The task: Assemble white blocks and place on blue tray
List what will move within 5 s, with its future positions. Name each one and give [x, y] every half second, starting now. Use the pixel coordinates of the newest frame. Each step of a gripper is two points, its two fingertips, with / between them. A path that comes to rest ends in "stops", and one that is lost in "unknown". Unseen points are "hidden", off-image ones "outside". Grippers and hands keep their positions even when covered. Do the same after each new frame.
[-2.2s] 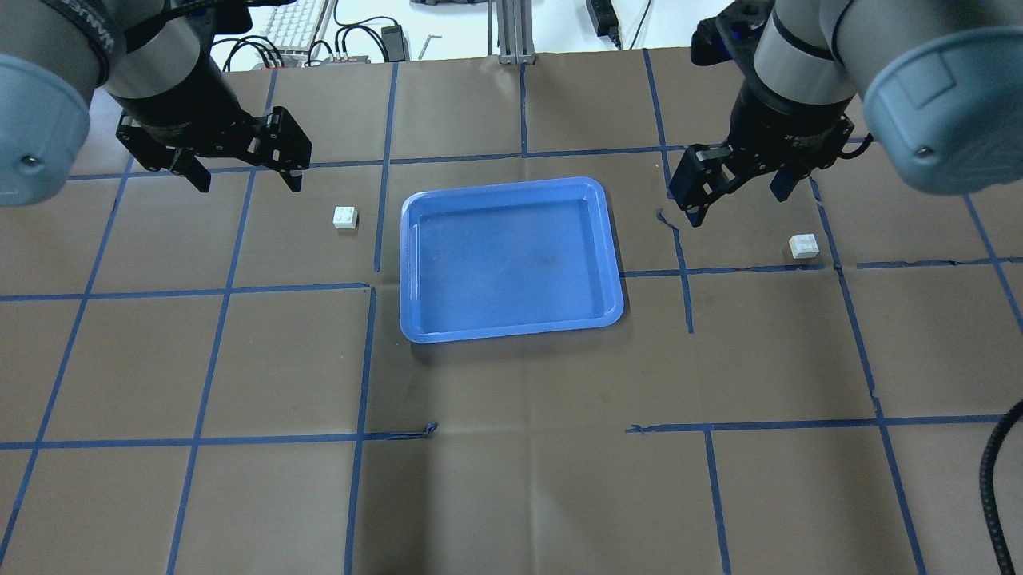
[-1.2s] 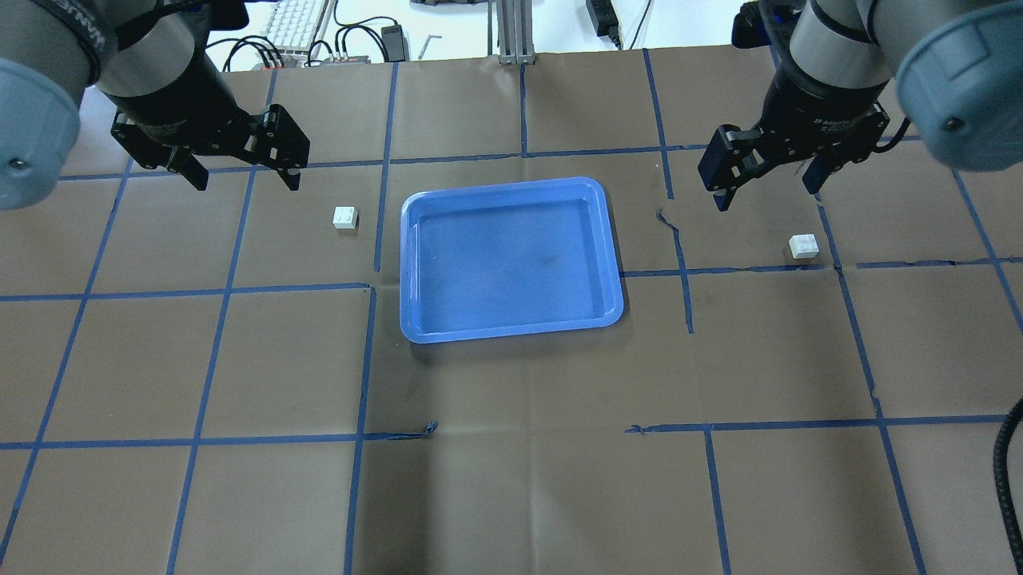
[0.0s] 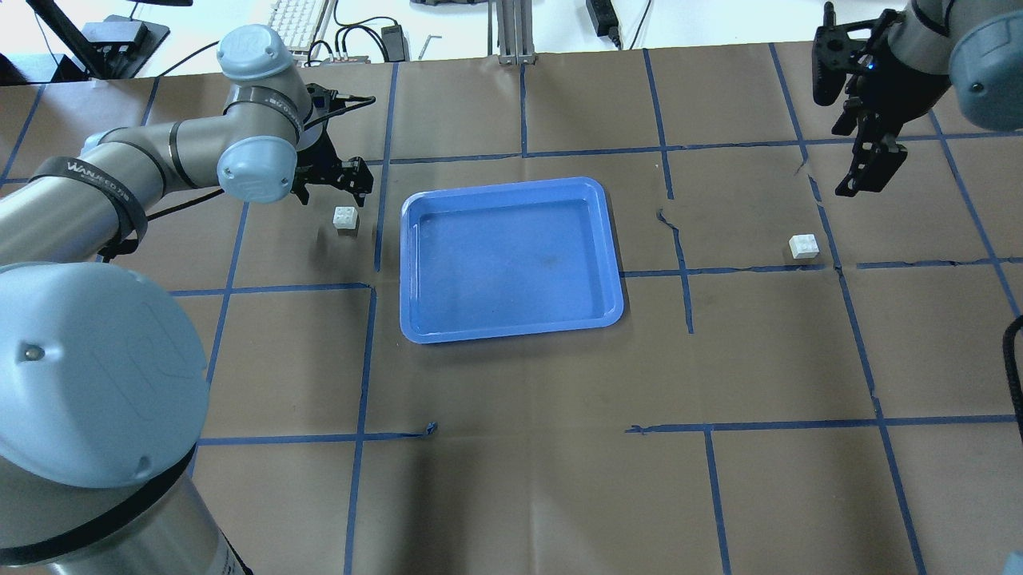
small white block: [345, 217] [344, 217] [341, 216] [366, 218] [453, 237] [477, 253] [487, 260] stops
small white block: [802, 246] [802, 246] [802, 246] [802, 246] [802, 246] [802, 246] [802, 246] [802, 245] [795, 236] [767, 208] [699, 195]
robot's left gripper: [307, 199]/[358, 200] [321, 220]/[367, 222] [333, 215]/[352, 216] [354, 210]/[374, 211] [444, 235]/[465, 236] [476, 245]/[490, 259] [491, 248]/[493, 267] [492, 254]/[494, 281] [481, 217]/[486, 268] [399, 200]/[418, 259] [307, 194]/[366, 237]
robot's right gripper: [841, 191]/[841, 135] [836, 198]/[820, 144] [827, 216]/[814, 167] [820, 242]/[802, 194] [825, 268]/[807, 220] [823, 271]/[806, 223] [818, 265]/[805, 226] [811, 255]/[804, 236] [813, 241]/[807, 222] [783, 208]/[778, 188] [694, 199]/[689, 179]

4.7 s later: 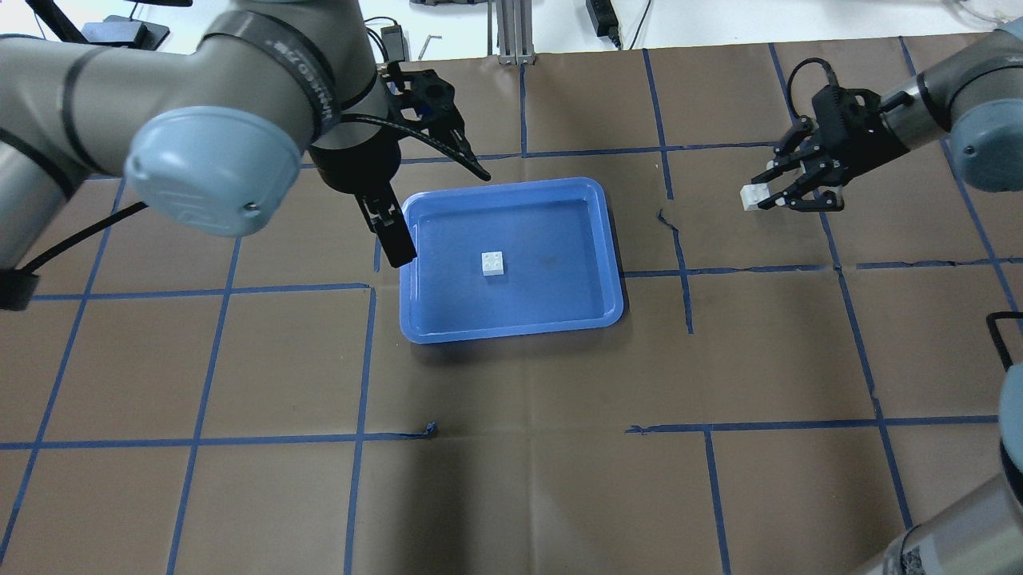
small white block: [754, 196] [656, 194] [591, 205] [543, 223] [523, 236] [518, 246] [513, 256] stops
robot's left gripper: [362, 201]/[396, 258] [271, 195]/[343, 220] [229, 195]/[312, 197] [222, 196]/[306, 189] stops
robot's right gripper: [748, 202]/[743, 182] [656, 198]/[652, 178] [575, 208]/[573, 188] [529, 232]/[530, 213] [519, 250]/[520, 232] [517, 261]/[518, 243] [514, 266]/[514, 248] stops

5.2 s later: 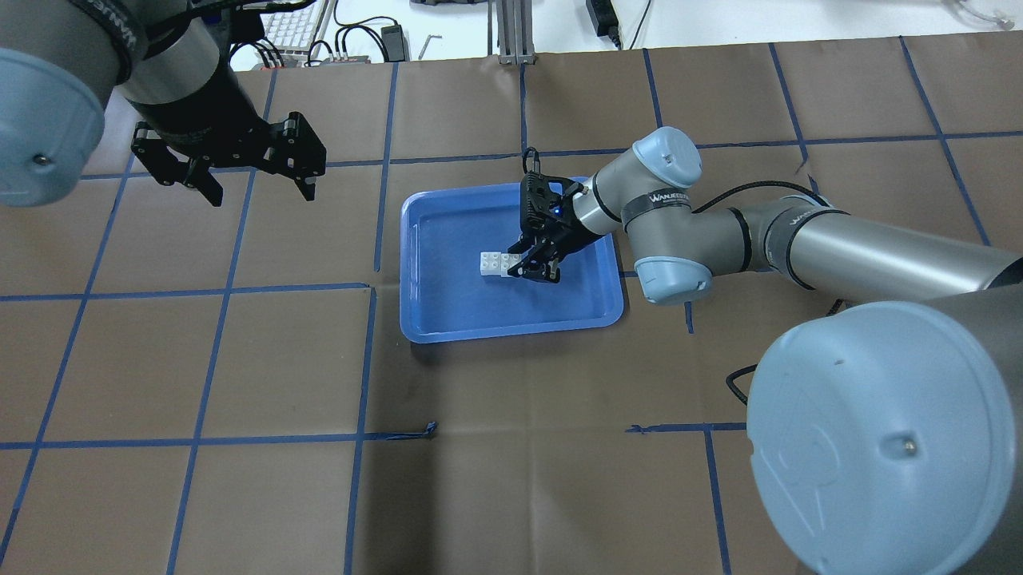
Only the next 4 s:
robot's right gripper: [513, 273]/[513, 255] [512, 272]/[512, 254] [511, 270]/[512, 252] [511, 275]/[513, 247] [511, 273]/[514, 242] [528, 243]/[539, 196] [572, 215]/[596, 170] [655, 182]/[707, 150] [690, 175]/[765, 161]

